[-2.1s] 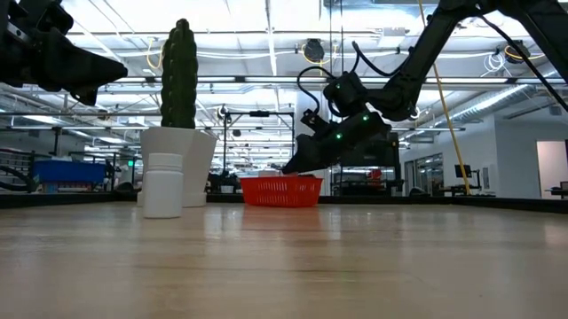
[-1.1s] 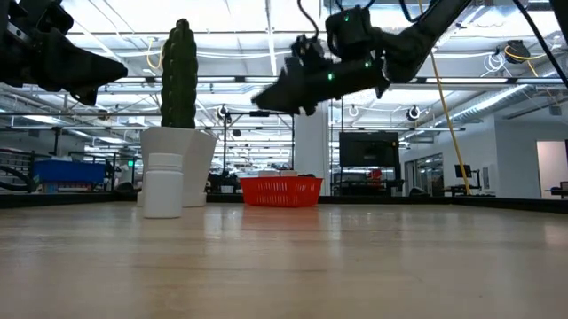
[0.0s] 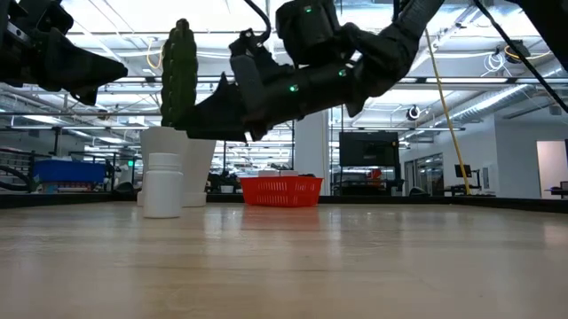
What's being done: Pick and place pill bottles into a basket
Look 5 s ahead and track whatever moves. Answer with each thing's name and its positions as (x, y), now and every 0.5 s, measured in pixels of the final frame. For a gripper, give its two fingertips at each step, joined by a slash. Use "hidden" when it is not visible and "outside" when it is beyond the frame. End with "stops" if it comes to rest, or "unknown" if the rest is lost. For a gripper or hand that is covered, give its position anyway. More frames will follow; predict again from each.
robot's left gripper: (125, 72)/(122, 69) (125, 72)/(122, 69) (125, 72)/(122, 69) (125, 72)/(122, 69) (125, 72)/(122, 70) (126, 61)/(123, 59) (126, 24)/(122, 18) (151, 32)/(148, 26) (195, 56)/(191, 46) (161, 123)/(154, 111) (158, 156)/(156, 145)
robot's right gripper: (180, 127)/(192, 136) (233, 107)/(234, 108) (373, 58)/(373, 58) (414, 62)/(414, 62) (417, 69)/(417, 70) (422, 75)/(422, 75) stops

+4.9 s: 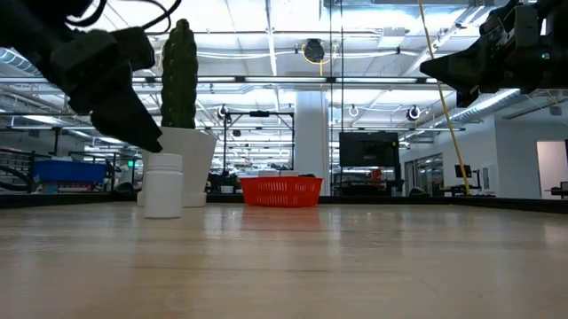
white pill bottle: (163, 186) (163, 186) (163, 186) (182, 170) (205, 151) (261, 124) (291, 145) (287, 152) (284, 164) (279, 178) (275, 185)
robot's left gripper: (160, 150)/(157, 138) (163, 166)/(161, 156) (170, 183)/(169, 176) (173, 177)/(172, 171) (210, 141)/(213, 133) (264, 111)/(271, 104) (291, 140)/(301, 137) (284, 149)/(294, 146) (283, 155)/(293, 154) (280, 176)/(291, 176) (274, 178)/(286, 179)

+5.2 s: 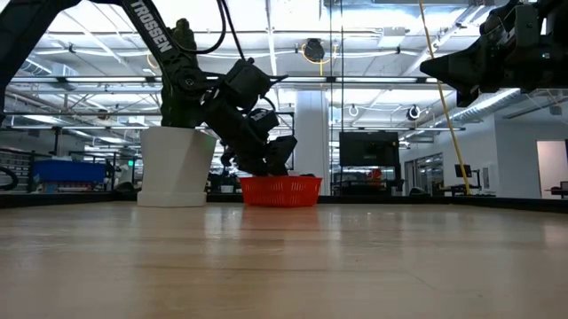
robot's left gripper: (274, 178)/(285, 179) (275, 179)/(287, 179) (269, 182)/(287, 183) (272, 180)/(291, 181) (274, 178)/(293, 178) (274, 149)/(292, 146) (225, 125)/(233, 119) (85, 118)/(77, 109) outside outside outside

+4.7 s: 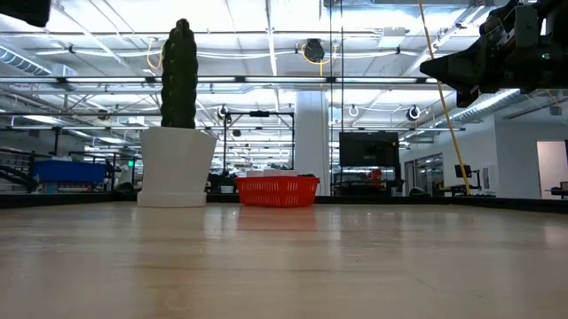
white pill bottle: hidden hidden hidden hidden hidden (163, 146) (245, 121) (282, 121) (292, 137) (291, 149) (290, 154)
robot's left gripper: outside outside outside outside outside (121, 135)/(127, 131) (257, 107)/(264, 101) (275, 109)/(282, 104) (296, 133)/(304, 132) (286, 141)/(294, 140) (285, 143)/(293, 141)

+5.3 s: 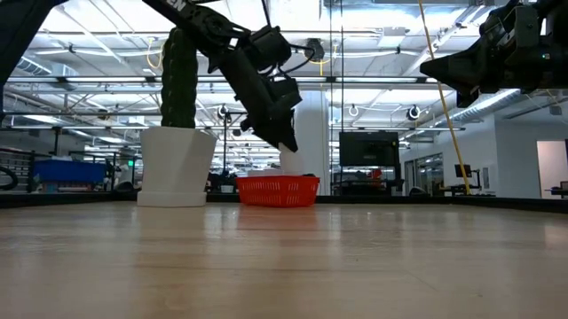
white pill bottle: (290, 159) (289, 168) (289, 177) (287, 182) (285, 185) stops
robot's left gripper: (286, 150)/(292, 149) (286, 160)/(292, 160) (286, 171)/(294, 171) (284, 171)/(295, 171) (283, 158)/(293, 157) (305, 131)/(306, 130) (311, 142)/(311, 141) (219, 120)/(218, 118) (168, 88)/(165, 84) (141, 69)/(136, 65) (125, 76)/(120, 72)
robot's right gripper: (422, 76)/(422, 76) (422, 76)/(422, 76) (422, 76)/(422, 76) (422, 76)/(422, 76) (422, 76)/(422, 76) (422, 76)/(422, 76) (422, 76)/(422, 76) (422, 76)/(422, 76) (425, 95)/(425, 95) (430, 80)/(430, 80) (441, 74)/(441, 74)

